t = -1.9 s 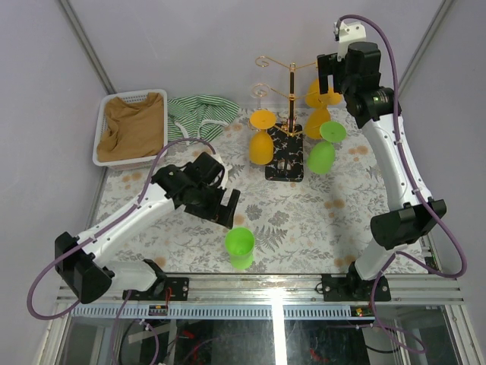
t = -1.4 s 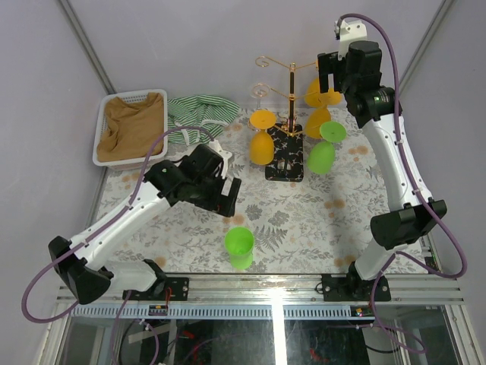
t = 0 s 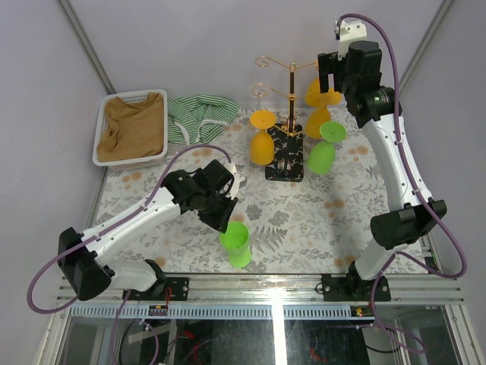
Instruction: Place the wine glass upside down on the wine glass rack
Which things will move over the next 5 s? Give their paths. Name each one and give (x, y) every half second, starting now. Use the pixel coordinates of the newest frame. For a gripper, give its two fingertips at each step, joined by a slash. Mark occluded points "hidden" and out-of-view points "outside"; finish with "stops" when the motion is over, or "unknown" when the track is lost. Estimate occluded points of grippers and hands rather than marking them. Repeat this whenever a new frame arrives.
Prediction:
green wine glass: (236, 243) (237, 215) (241, 184) (247, 138) (254, 80) (264, 41) (269, 54) (268, 58) (271, 61) (266, 62) (261, 65)
robot's left gripper: (224, 231)/(227, 234) (226, 223)/(226, 223) (222, 178)/(222, 178) (224, 135)/(224, 135) (236, 88)/(236, 88) (245, 44)/(245, 44) (251, 64)/(251, 64) (249, 65)/(249, 65) (253, 71)/(253, 71) (251, 70)/(252, 70) (241, 74)/(275, 68)
robot's right gripper: (328, 77)/(360, 70) (328, 77)/(360, 70) (327, 76)/(359, 70) (319, 70)/(349, 68) (315, 59)/(338, 63) (298, 61)/(321, 59) (294, 69)/(318, 63) (288, 69)/(305, 61) (271, 69)/(287, 60) (279, 61)/(280, 61) (276, 64)/(276, 64)

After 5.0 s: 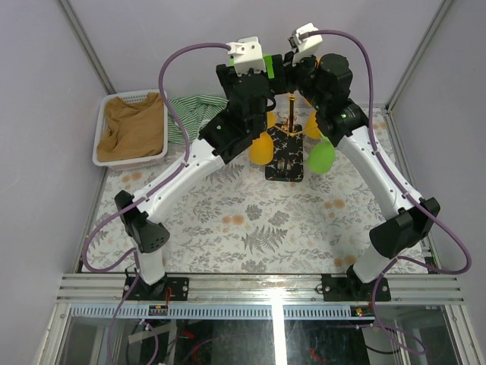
green wine glass: (260, 65) (271, 65) (279, 69) (259, 66) (246, 69) (240, 70) (238, 70) (240, 69) (231, 66) (214, 78) (219, 84)
robot's left gripper: (241, 74)/(275, 68) (226, 76)/(262, 69) (198, 57)/(225, 43) (222, 74)/(229, 49) (229, 69)/(228, 44) (234, 63)/(233, 49) (229, 54)/(229, 53) (234, 49)/(234, 48) (217, 42)/(218, 42) (201, 55)/(202, 55) (221, 75)/(222, 75)
robot's right gripper: (276, 64)/(276, 64) (288, 62)/(288, 62) (302, 68)/(303, 68) (280, 67)/(280, 67) (269, 67)/(269, 67) (260, 71)/(261, 70) (260, 70)/(260, 70) (257, 77)/(266, 70) (267, 86)/(298, 68) (281, 80)/(315, 65) (281, 46)/(317, 35)

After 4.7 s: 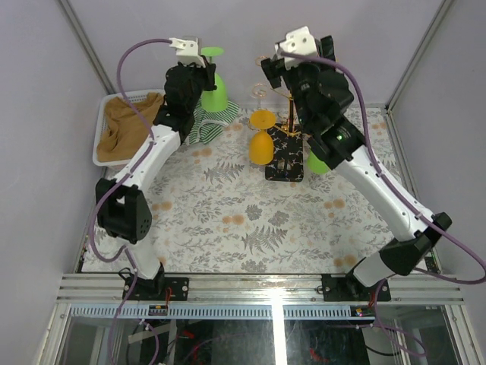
green wine glass: (213, 84) (223, 84) (234, 86) (244, 92) (245, 95) (234, 91) (222, 87) (212, 79) (209, 85) stops
robot's left gripper: (212, 64)/(213, 64) (225, 72)/(226, 73) (233, 67)/(234, 67) (243, 74)/(243, 74) (255, 84)/(255, 84) (252, 82)/(252, 82) (220, 68)/(220, 68) (211, 61)/(211, 61) (208, 67)/(209, 67) stops
robot's right gripper: (277, 55)/(314, 41) (293, 44)/(327, 35) (300, 44)/(331, 37) (298, 48)/(329, 40) (297, 52)/(327, 42) (298, 54)/(327, 44) (303, 59)/(335, 48) (303, 132)/(331, 117) (280, 181)/(301, 166) (280, 187)/(302, 172) (276, 184)/(298, 171)

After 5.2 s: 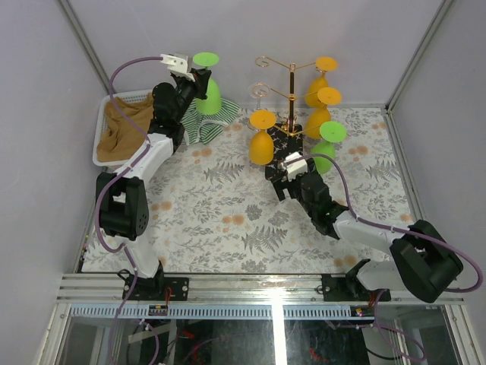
orange wine glass: (319, 84) (319, 84) (319, 84) (319, 84) (320, 85) (325, 90) stops
green wine glass: (325, 149) (325, 149) (325, 149) (325, 149) (324, 150) (319, 155) (315, 158) stops
robot's right gripper: (277, 181)/(300, 168) (274, 180)/(296, 168) (277, 175)/(300, 166) (270, 173)/(292, 163) (265, 177)/(285, 163) (263, 184)/(280, 167) (258, 192)/(273, 173) (257, 198)/(271, 178) (256, 186)/(274, 169) (250, 184)/(265, 166) (249, 195)/(261, 175)

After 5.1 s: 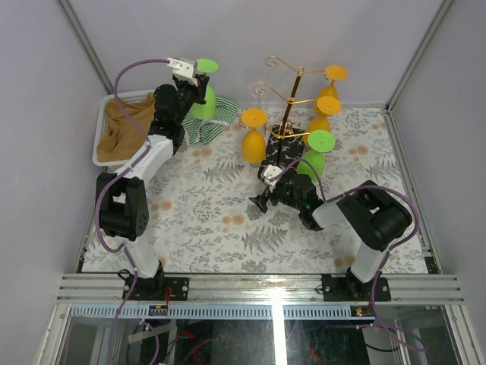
gold wine glass rack with black base: (286, 130) (286, 130) (286, 130) (286, 130) (285, 132) (283, 135) (280, 141) (275, 153) (273, 157) stops
orange wine glass: (254, 137) (254, 137) (254, 137) (254, 137) (252, 139) (250, 142) (245, 149) (240, 164) (238, 170) stops
orange wine glass: (321, 123) (321, 123) (321, 123) (321, 123) (321, 126) (320, 131) (316, 137) (312, 148) (310, 152) stops
orange wine glass: (328, 93) (328, 93) (328, 93) (328, 93) (328, 95) (329, 99) (326, 103) (320, 113) stops
green wine glass: (314, 158) (314, 158) (315, 157) (315, 156) (312, 158) (308, 160) (305, 167) (300, 179) (302, 186) stops
clear wine glass: (260, 109) (260, 109) (260, 109) (260, 109) (259, 111) (257, 113) (253, 120) (247, 132) (245, 138) stops
robot's right gripper: (250, 197)/(262, 177) (253, 198)/(267, 179) (265, 184)/(284, 169) (260, 176)/(279, 161) (255, 176)/(272, 159) (253, 184)/(267, 165) (250, 193)/(263, 172) (247, 208)/(259, 186) (251, 216)/(265, 195) (256, 215)/(273, 195) (255, 222)/(271, 201)

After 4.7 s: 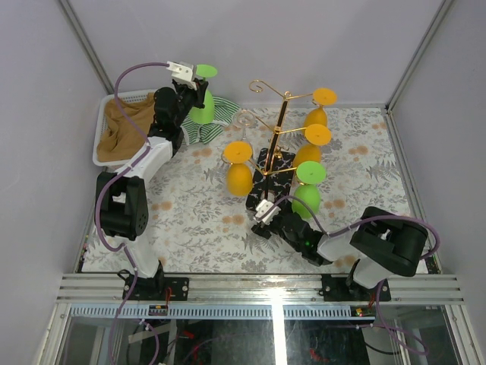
green wine glass: (203, 98) (204, 99) (204, 102) (205, 110) (213, 120) (224, 120) (230, 116) (238, 113) (250, 113) (259, 110) (258, 105)
robot's left gripper: (205, 81)/(206, 81) (205, 81)/(206, 82) (206, 84)/(207, 84) (209, 93)/(209, 93) (219, 103)/(219, 103) (229, 105)/(230, 105) (235, 100)/(235, 100) (244, 95)/(245, 96) (255, 101)/(256, 101) (262, 96)/(262, 96) (259, 90)/(259, 90)
robot's right gripper: (258, 218)/(274, 199) (253, 226)/(269, 204) (250, 239)/(265, 214) (235, 215)/(252, 187) (223, 151)/(247, 126) (254, 83)/(287, 64) (286, 65)/(319, 50) (300, 62)/(332, 48) (303, 61)/(336, 47) (308, 60)/(341, 46) (303, 65)/(333, 50)

